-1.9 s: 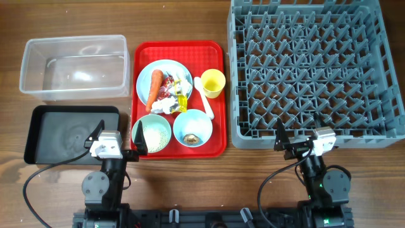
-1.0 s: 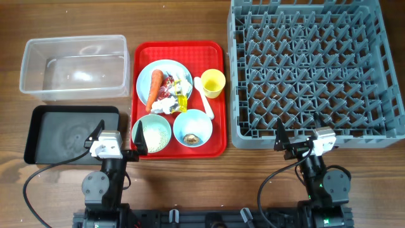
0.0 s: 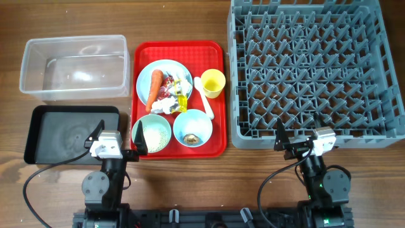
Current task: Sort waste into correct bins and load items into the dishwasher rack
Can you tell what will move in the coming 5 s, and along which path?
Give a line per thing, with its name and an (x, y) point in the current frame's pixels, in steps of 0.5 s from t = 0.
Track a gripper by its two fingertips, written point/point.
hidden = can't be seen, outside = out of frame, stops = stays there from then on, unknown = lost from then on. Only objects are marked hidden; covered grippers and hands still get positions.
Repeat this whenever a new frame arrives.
robot's left gripper: (104, 120)/(138, 121) (104, 120)/(138, 121) (112, 117)/(147, 124) (115, 88)/(151, 95) (149, 91)/(165, 90) (146, 93)/(152, 92) (141, 76)/(155, 74) (153, 81)/(165, 82) (150, 86)/(163, 87) (150, 87)/(164, 88) (153, 87)/(156, 87)

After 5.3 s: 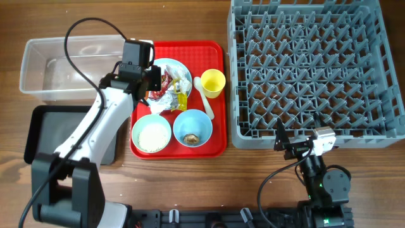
orange carrot: hidden hidden (72, 126) (80, 130) (83, 126) (85, 124) (85, 120) hidden (85, 118) stops
robot's left gripper: (146, 74)/(150, 74) (72, 99)/(75, 95) (72, 133)/(73, 128) (81, 133)/(81, 128) (74, 133)/(75, 118) (79, 132)/(79, 132) (91, 128)/(91, 126) (87, 112)/(88, 110) (160, 133)/(161, 133) (162, 139)/(162, 139) (172, 129)/(174, 129)

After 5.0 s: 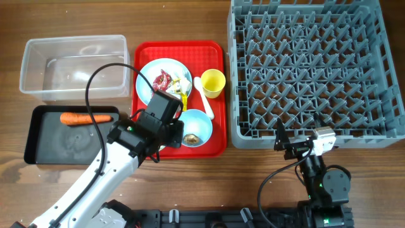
robot's left gripper: (172, 129)/(174, 129) (172, 126)/(183, 129) (178, 126)/(179, 126) (172, 125)/(185, 128) (163, 122)/(194, 129) (179, 125)/(179, 125) (175, 124)/(183, 126) (175, 125)/(182, 126) (157, 138)/(177, 141) (159, 140)/(174, 143) (161, 140)/(168, 141)

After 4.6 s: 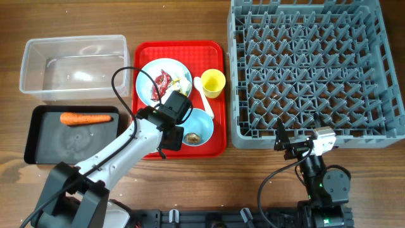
pale green bowl: (151, 133) hidden hidden (67, 122) (55, 124) (53, 123) (60, 123) (65, 125) (69, 126) (73, 121) (77, 115)
white rice: hidden hidden hidden (70, 127) (59, 129) (57, 128) (65, 130) (69, 133) (73, 138) (79, 143) (84, 145)
robot's left gripper: (159, 139)/(173, 142) (163, 140)/(167, 141) (164, 139)/(164, 139) (117, 107)/(117, 107) (56, 110)/(56, 110) (60, 104)/(60, 104) (74, 111)/(74, 111) (73, 111)/(73, 111) (70, 118)/(70, 118) (75, 116)/(75, 116) (78, 111)/(78, 111)

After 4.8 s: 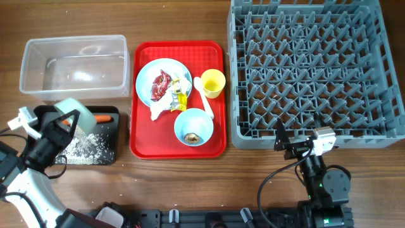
pale green bowl: (76, 116) (77, 113) (79, 111) (80, 112) (79, 115) (86, 117) (107, 120) (146, 124) (147, 129) (148, 134) (148, 136)
robot's left gripper: (78, 112)/(78, 112) (79, 111)/(79, 111) (80, 109)/(80, 109) (81, 110)/(81, 110) (75, 112)/(75, 112) (75, 115)/(75, 115) (115, 97)/(115, 97) (164, 120)/(164, 120) (165, 129)/(165, 129) (165, 133)/(166, 133) (156, 130)/(165, 130)

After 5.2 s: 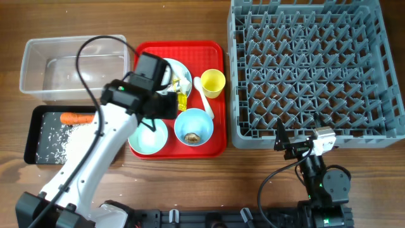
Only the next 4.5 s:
robot's left gripper: (164, 107)/(176, 108) (190, 124)/(201, 128) (190, 126)/(201, 129) (186, 127)/(198, 131) (179, 126)/(207, 135) (184, 129)/(199, 134) (183, 131)/(199, 134) (181, 136)/(197, 140) (184, 136)/(193, 138) (181, 123)/(191, 125)

